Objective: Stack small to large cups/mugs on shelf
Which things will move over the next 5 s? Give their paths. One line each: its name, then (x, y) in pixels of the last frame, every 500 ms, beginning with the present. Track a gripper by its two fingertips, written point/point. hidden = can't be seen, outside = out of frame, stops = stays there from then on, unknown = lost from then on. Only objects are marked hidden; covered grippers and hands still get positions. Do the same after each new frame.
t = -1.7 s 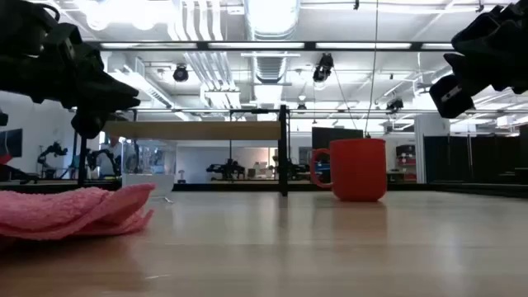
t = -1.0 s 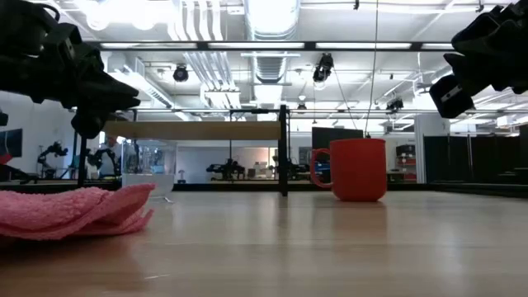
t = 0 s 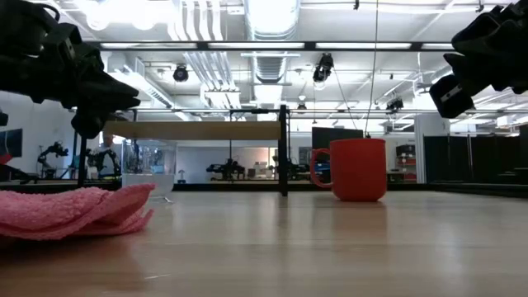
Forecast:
robot's left gripper: (134, 106)/(134, 100) (134, 106)/(134, 100) (134, 106)/(134, 100) (142, 97)/(142, 91) (142, 40)/(141, 34) outside outside outside outside outside outside
robot's right gripper: (452, 53)/(445, 59) (419, 72)/(415, 74) (418, 50)/(415, 57) outside outside outside outside outside outside outside outside

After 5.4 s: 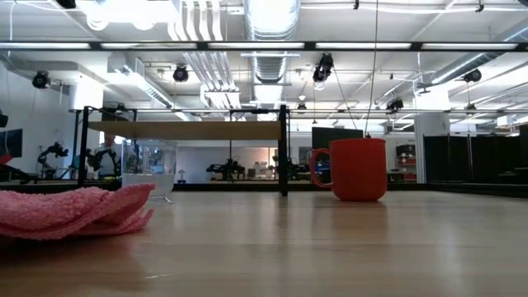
tall dark red cup: hidden hidden hidden (520, 97) (402, 64) (283, 36) (276, 61) (268, 65) (253, 67) stops
robot's left gripper: outside outside outside outside outside outside outside outside (161, 26)/(165, 22) (205, 56)/(209, 53) (220, 72)/(224, 69)
robot's right gripper: outside outside outside outside outside (289, 20)/(289, 20) (292, 50)/(292, 50) (278, 53)/(278, 53) (262, 49)/(262, 49) (252, 41)/(252, 41) (253, 42)/(253, 42)

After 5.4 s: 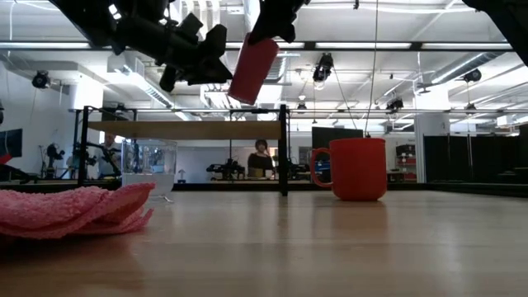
tall dark red cup: (253, 69) (250, 80) (256, 81) (258, 81) (260, 83) (259, 88) stops
robot's left gripper: (225, 79)/(229, 76) (228, 86)/(232, 83) (223, 87)/(227, 84) (229, 101)/(234, 98) (235, 104)/(239, 101) (235, 109)/(240, 106) (238, 106)/(242, 103) (237, 106)/(241, 103) (233, 103)/(237, 100) (230, 103)/(234, 100) (213, 84)/(217, 81)
robot's right gripper: (248, 41)/(248, 41) (244, 59)/(244, 59) (254, 57)/(254, 57) (250, 56)/(250, 56) (249, 57)/(249, 57) (246, 65)/(246, 65) (241, 60)/(242, 61) (242, 62)/(244, 64) (243, 63)/(245, 65) (242, 59)/(244, 61) (279, 29)/(281, 32)

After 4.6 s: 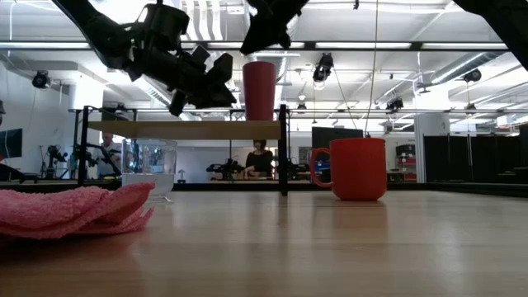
robot's left gripper: (228, 101)/(232, 99) (206, 85)/(209, 82) (194, 59)/(195, 53) (194, 57)/(194, 51) stops
robot's right gripper: (241, 50)/(243, 52) (296, 29)/(297, 32) (327, 74)/(329, 76) (358, 133)/(361, 133) (349, 143)/(351, 143) (348, 143)/(350, 143) (313, 107)/(313, 108) (324, 116)/(324, 117) (360, 128)/(360, 129) (350, 135)/(350, 135) (360, 144)/(361, 144)

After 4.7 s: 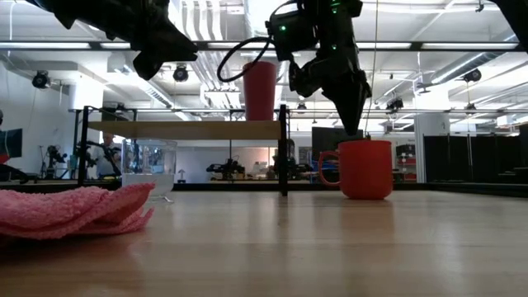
red mug with handle: (361, 169) (361, 169) (361, 169) (358, 167) (336, 152) (286, 116) (236, 80) (233, 76) stops
robot's left gripper: (194, 55)/(195, 49) (194, 55)/(195, 49) (194, 55)/(195, 49) (194, 55)/(195, 49) (194, 55)/(195, 49) (200, 40)/(201, 34) (204, 44)/(205, 38) (211, 48)/(211, 42) stops
robot's right gripper: (351, 137)/(351, 137) (359, 144)/(359, 144) (355, 145)/(356, 145) (359, 153)/(359, 153) (326, 119)/(326, 119) (270, 44)/(270, 44) (241, 53)/(241, 53) (237, 47)/(237, 47) (233, 39)/(233, 39) (238, 42)/(238, 42) (238, 42)/(238, 42)

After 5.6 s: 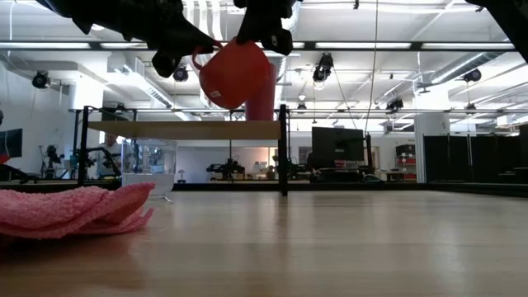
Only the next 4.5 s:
red mug with handle: (233, 73) (225, 73) (218, 74) (211, 75) (205, 88) (205, 97) (207, 101) stops
robot's left gripper: (211, 48)/(211, 46) (211, 50)/(211, 47) (207, 58)/(207, 56) (191, 48)/(191, 46) (178, 53)/(180, 52) (184, 75)/(186, 74) (182, 84)/(186, 83) (178, 73)/(182, 71) (155, 75)/(158, 70) (141, 103)/(142, 97)
robot's right gripper: (240, 43)/(240, 43) (237, 40)/(240, 46) (248, 34)/(252, 43) (273, 33)/(276, 42) (274, 40)/(277, 48) stops

